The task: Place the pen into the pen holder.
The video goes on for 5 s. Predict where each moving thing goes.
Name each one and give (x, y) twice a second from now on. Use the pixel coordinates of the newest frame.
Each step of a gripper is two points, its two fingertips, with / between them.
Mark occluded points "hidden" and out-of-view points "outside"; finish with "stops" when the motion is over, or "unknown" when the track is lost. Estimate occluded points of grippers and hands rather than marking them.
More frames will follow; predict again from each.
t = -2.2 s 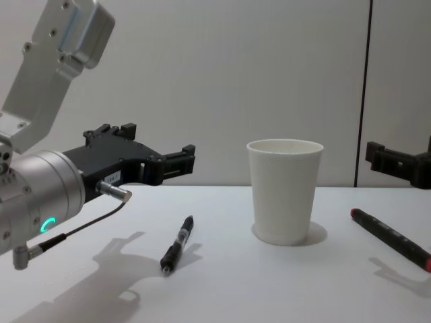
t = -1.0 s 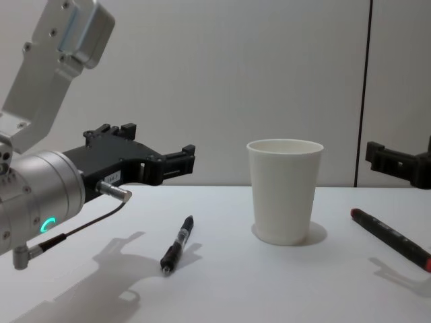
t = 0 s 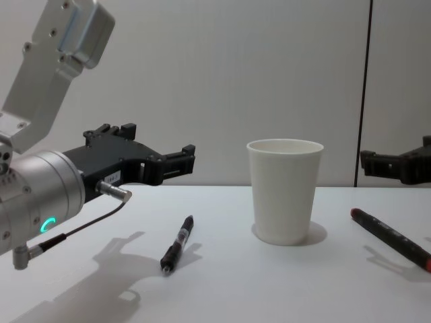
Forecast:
right gripper: (364, 160)/(428, 145) (370, 174)/(430, 157) (362, 197)/(418, 182) (347, 211)/(401, 196) (337, 222)/(391, 208) (333, 226)/(386, 212) (334, 226)/(384, 214) (336, 226)/(381, 214) (339, 226)/(378, 215) (342, 225)/(374, 216) (344, 225)/(371, 218)

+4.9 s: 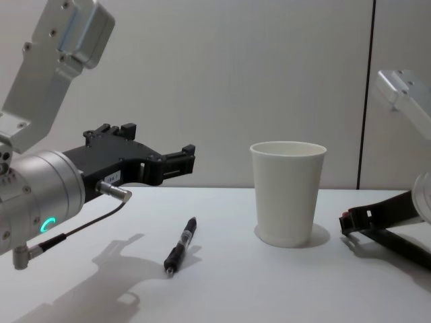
black marker with red ends: (394, 242) (392, 242) (388, 242) (385, 236) (382, 229) (382, 185) (385, 130) (390, 82) (358, 67) (311, 57) (295, 65)
right gripper: (343, 225)/(372, 217) (347, 224)/(368, 219) (350, 223)/(364, 219) (349, 215)/(362, 212) (347, 208)/(361, 205) (350, 161)/(363, 158) (357, 102)/(370, 100) (366, 53)/(379, 50) (335, 38)/(349, 35) (288, 26)/(303, 23) (269, 37)/(284, 33)

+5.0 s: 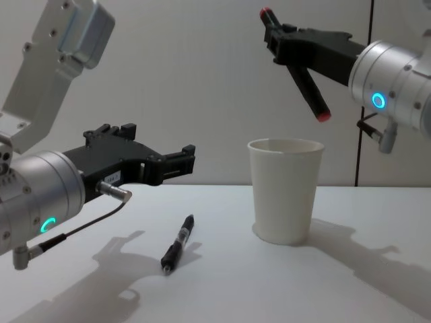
black marker with red ends: (295, 65) (296, 91) (295, 98) (294, 105) (292, 107) (287, 86) (277, 98) (268, 104) (268, 92) (266, 85) (262, 82)
white paper cup: (284, 192) (284, 192) (279, 190) (273, 188) (269, 187) (269, 187) (267, 187) (259, 184) stops
right gripper: (269, 37)/(284, 33) (269, 65)/(284, 61) (269, 72)/(283, 68) (268, 79)/(282, 75) (266, 81)/(281, 77) (262, 59)/(276, 55) (253, 72)/(267, 68) (245, 79)/(259, 75) (245, 66)/(259, 62) (243, 59)/(257, 54) (240, 54)/(255, 49)

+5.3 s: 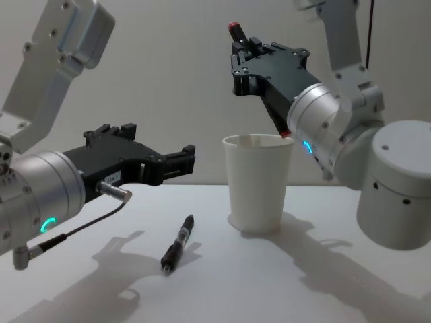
black marker with red ends: (260, 80) (253, 115) (245, 150) (248, 165) (251, 166) stops
left gripper: (131, 133)/(191, 156) (131, 133)/(191, 156) (131, 133)/(191, 156) (131, 133)/(191, 156) (131, 133)/(191, 156) (131, 133)/(191, 156) (131, 133)/(191, 156) (131, 133)/(191, 156) (131, 133)/(191, 156) (131, 134)/(191, 157) (136, 150)/(195, 169)
right gripper: (238, 51)/(253, 46) (231, 58)/(259, 50) (224, 66)/(264, 54) (227, 61)/(281, 48) (277, 42)/(334, 28) (319, 30)/(374, 17) (336, 48)/(393, 35) (350, 84)/(409, 73) (361, 120)/(423, 112) (368, 145)/(430, 138) (370, 151)/(430, 145)

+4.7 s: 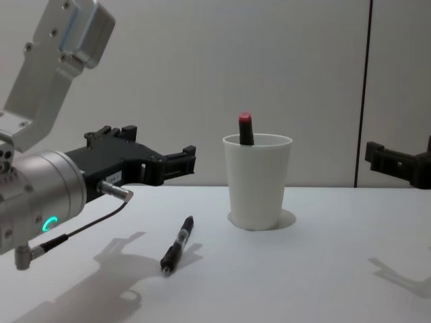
left gripper: (131, 135)/(191, 157) (139, 160)/(198, 177) (147, 192)/(204, 206) (147, 220)/(203, 234) (142, 233)/(198, 248) (142, 236)/(196, 252) (146, 237)/(195, 252) (148, 238)/(193, 252) (150, 238)/(190, 251) (152, 239)/(187, 250) (155, 240)/(185, 250)

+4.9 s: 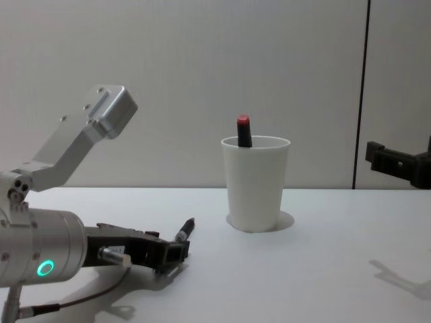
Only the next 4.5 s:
black ballpoint pen: (175, 245) (174, 245) (173, 244) (172, 244) (172, 244) (172, 244) (142, 239) (119, 214) (132, 162) (153, 105)
left gripper: (154, 240)/(185, 250) (156, 240)/(182, 249) (158, 241)/(178, 248) (160, 242)/(175, 248) (162, 242)/(174, 247) (161, 242)/(173, 247) (130, 237)/(143, 243) (109, 212)/(122, 217) (121, 161)/(135, 166) (140, 105)/(155, 111)

